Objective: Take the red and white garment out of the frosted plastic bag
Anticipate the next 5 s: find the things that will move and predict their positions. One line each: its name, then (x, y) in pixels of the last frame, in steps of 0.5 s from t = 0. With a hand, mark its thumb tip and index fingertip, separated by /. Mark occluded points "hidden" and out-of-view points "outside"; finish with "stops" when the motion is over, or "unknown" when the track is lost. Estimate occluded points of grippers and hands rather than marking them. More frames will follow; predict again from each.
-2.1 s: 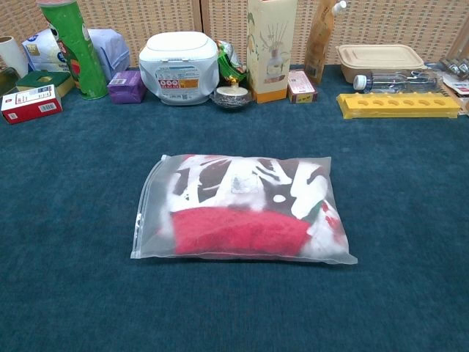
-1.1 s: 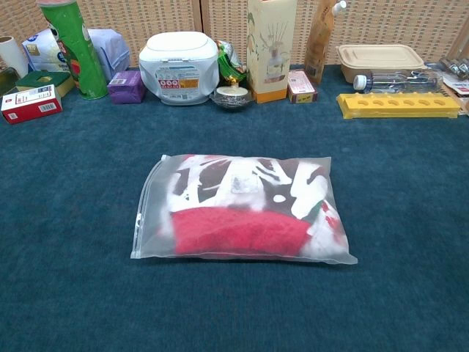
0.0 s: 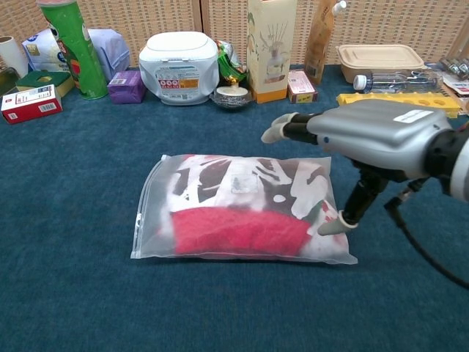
frosted plastic zip bag: (241, 210) (242, 208) (240, 203) (238, 199) (239, 203) (256, 194) (277, 181) (287, 180) (264, 174) (251, 183) (245, 184)
red and white garment: (253, 207) (254, 205) (252, 199) (249, 195) (251, 199) (267, 192) (286, 182) (298, 181) (277, 175) (264, 185) (259, 186)
left robot hand: outside outside outside outside outside outside outside outside (31, 115)/(59, 90) (81, 124)/(105, 92) (103, 142)/(148, 99)
right robot hand: (319, 231)/(262, 139) (292, 232)/(240, 148) (293, 213)/(237, 138) (281, 205)/(222, 139) (263, 218)/(211, 160) (265, 210)/(224, 159) (268, 198)/(239, 152) (277, 194)/(247, 143) (259, 189)/(230, 133) (248, 199)/(220, 139) (245, 201)/(215, 141)

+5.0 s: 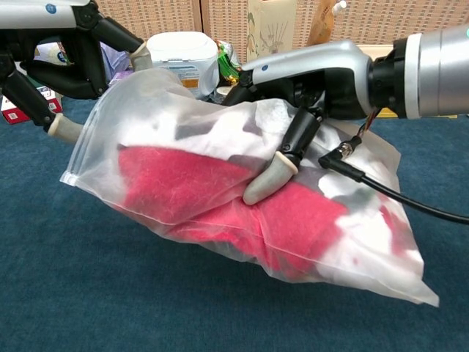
frosted plastic zip bag: (245, 184) (248, 183) (248, 171) (254, 160) (264, 168) (273, 187) (269, 213) (278, 209) (283, 208) (270, 224) (272, 225)
red and white garment: (259, 186) (260, 184) (259, 172) (264, 161) (274, 170) (281, 189) (272, 215) (274, 209) (271, 208) (266, 222) (269, 223)
left robot hand: (103, 142)/(148, 99) (123, 150)/(174, 109) (139, 155)/(198, 98) (152, 136)/(208, 95) (160, 155)/(193, 122) (172, 182)/(194, 151) (179, 204)/(191, 182) (182, 200)/(187, 185) (173, 206)/(179, 195) (175, 197)/(184, 183) (184, 192)/(192, 178)
right robot hand: (245, 201)/(215, 141) (245, 197)/(216, 138) (243, 183)/(220, 123) (249, 171)/(229, 111) (259, 177)/(241, 124) (273, 190)/(255, 145) (283, 211)/(257, 168) (302, 199)/(266, 139) (349, 181)/(304, 113) (388, 183)/(328, 111) (423, 211)/(356, 147)

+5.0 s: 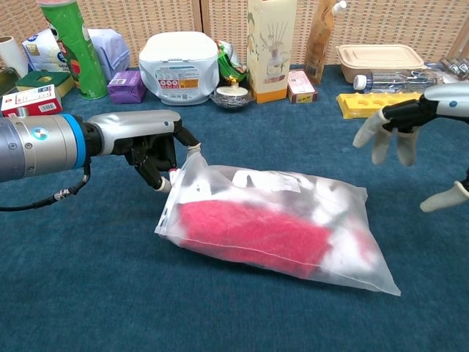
frosted plastic zip bag: (273, 225) (271, 225) (271, 225) (270, 228) (269, 231) (271, 230) (274, 230) (274, 228) (275, 230) (272, 230) (283, 213)
red and white garment: (269, 223) (267, 223) (267, 223) (267, 226) (266, 228) (268, 227) (271, 227) (270, 225) (269, 226) (260, 224) (232, 205)
left robot hand: (184, 192)/(192, 178) (180, 193)/(189, 180) (180, 192)/(189, 180) (179, 192)/(187, 181) (180, 192)/(188, 181) (184, 191)/(191, 180) (187, 191)/(195, 180) (185, 190)/(193, 181) (183, 191)/(191, 181) (173, 186)/(181, 175) (147, 170)/(155, 159)
right robot hand: (421, 208)/(355, 145) (438, 233)/(357, 170) (427, 243)/(344, 193) (417, 268)/(330, 227) (422, 282)/(331, 241) (418, 285)/(327, 248) (397, 295)/(312, 278) (375, 283)/(328, 275) (374, 286)/(354, 280) (377, 283)/(359, 280) (392, 253)/(375, 252)

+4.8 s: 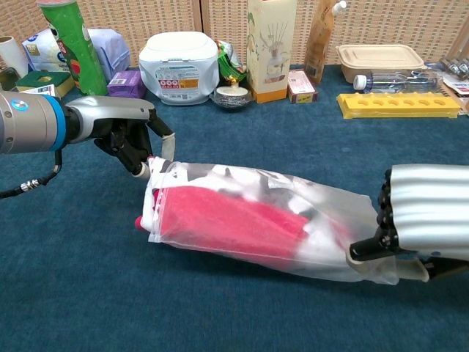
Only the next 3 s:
frosted plastic zip bag: (271, 222) (306, 196) (341, 178) (338, 170) (332, 171) stops
red and white garment: (247, 216) (203, 184) (157, 160) (148, 161) (148, 170) stops
left robot hand: (159, 177)/(166, 166) (123, 154)/(131, 143) (88, 123)/(95, 113) (72, 121)/(98, 82) (46, 109)/(70, 46) outside outside
right robot hand: (381, 268)/(364, 268) (414, 222)/(396, 221) (440, 193)/(422, 192) (461, 182)/(407, 149) (468, 166)/(408, 113) outside outside

